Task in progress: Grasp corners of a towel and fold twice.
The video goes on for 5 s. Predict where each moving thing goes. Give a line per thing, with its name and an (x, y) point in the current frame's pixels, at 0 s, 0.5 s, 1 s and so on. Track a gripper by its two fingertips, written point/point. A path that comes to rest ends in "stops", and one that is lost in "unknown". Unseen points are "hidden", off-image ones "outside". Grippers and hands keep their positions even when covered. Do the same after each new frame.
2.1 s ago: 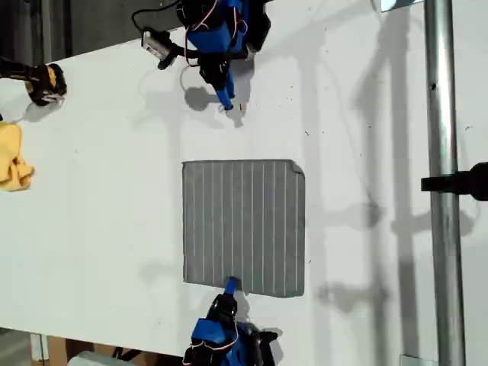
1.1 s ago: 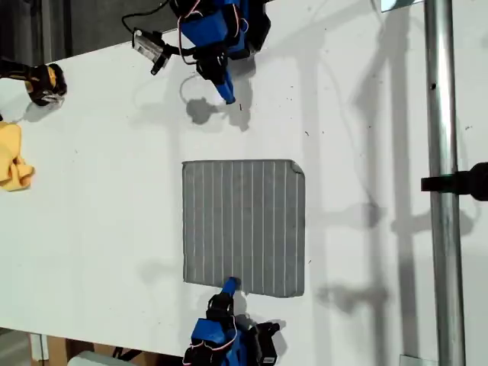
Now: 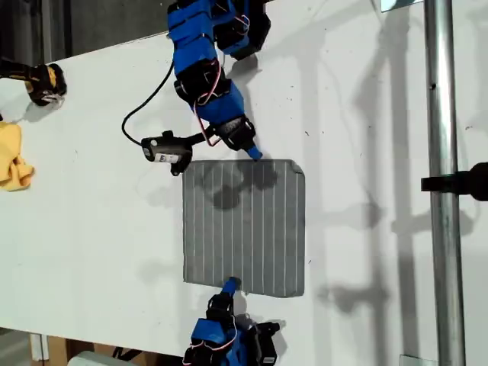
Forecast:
robot's left gripper: (235, 276)/(235, 276) (235, 276)/(235, 276) (235, 276)/(235, 276) (235, 276)/(235, 276) (235, 276)/(235, 276) (235, 276)/(235, 276) (235, 276)/(235, 276) (235, 276)/(235, 276) (235, 276)/(235, 276) (226, 282)/(226, 282) (236, 276)/(236, 276)
robot's right gripper: (252, 155)/(252, 155) (259, 158)/(264, 164) (262, 159)/(274, 173) (274, 165)/(288, 180) (281, 167)/(295, 182) (283, 160)/(296, 174) (281, 161)/(292, 174) (280, 158)/(285, 164) (280, 158)/(280, 158) stops

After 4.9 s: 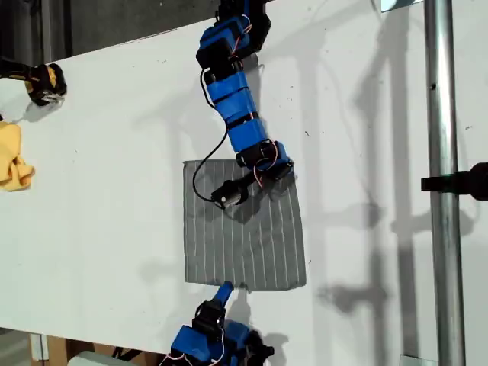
robot's left gripper: (232, 279)/(232, 279) (249, 275)/(248, 276) (265, 284)/(265, 284) (275, 290)/(257, 292) (278, 289)/(260, 291) (281, 285)/(267, 291) (291, 285)/(279, 292) (293, 285)/(281, 293) (291, 280)/(290, 281) (295, 273)/(294, 274) (295, 274)/(294, 274)

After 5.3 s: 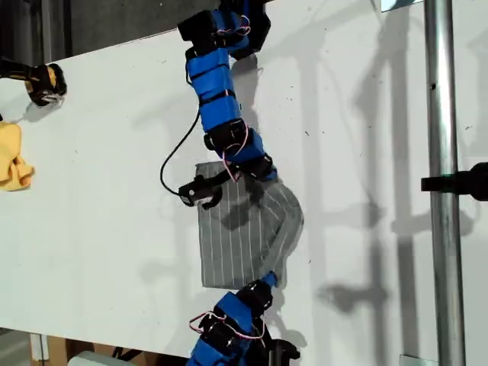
gray striped towel: (247, 226) (229, 225) (217, 225) (207, 223) (211, 224) (214, 224) (215, 224) (219, 223) stops
robot's left gripper: (278, 274)/(278, 274) (234, 262)/(234, 263) (202, 270)/(202, 270) (189, 274)/(189, 275) (203, 274)/(203, 275) (214, 276)/(214, 277) (221, 276)/(221, 276) (221, 274)/(218, 285) (211, 278)/(210, 283) (221, 268)/(220, 268) (229, 267)/(228, 267)
robot's right gripper: (265, 172)/(265, 172) (224, 177)/(224, 177) (192, 173)/(192, 173) (175, 170)/(175, 170) (200, 172)/(200, 172) (211, 163)/(211, 163) (221, 157)/(221, 157) (212, 155)/(223, 175) (188, 133)/(193, 156) (211, 97)/(207, 116) (224, 98)/(219, 118)

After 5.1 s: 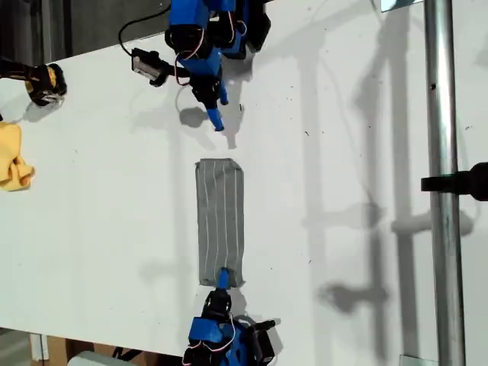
gray striped towel: (220, 223) (220, 223) (220, 224) (220, 222) (219, 200) (217, 149) (217, 144) (215, 168) (213, 177) (212, 183) (211, 188)
robot's right gripper: (223, 101)/(218, 122) (215, 132)/(212, 153) (214, 158)/(213, 179) (213, 174)/(212, 184) (210, 153)/(210, 154) (204, 99)/(204, 99) (208, 101)/(207, 101) (195, 147)/(195, 147) (203, 172)/(203, 172) (190, 197)/(188, 212) (169, 197)/(166, 209)

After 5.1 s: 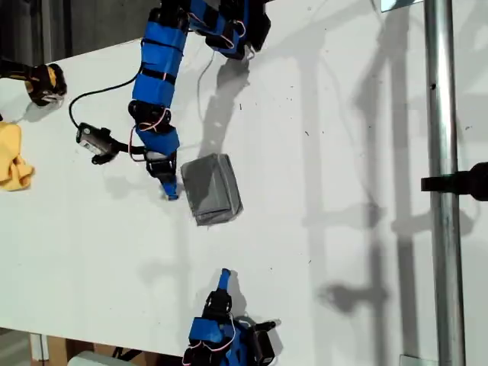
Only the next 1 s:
robot's left gripper: (229, 268)/(229, 268) (231, 267)/(230, 267) (239, 275)/(239, 275)
robot's right gripper: (170, 186)/(168, 194) (210, 101)/(210, 101) (233, 94)/(232, 98)

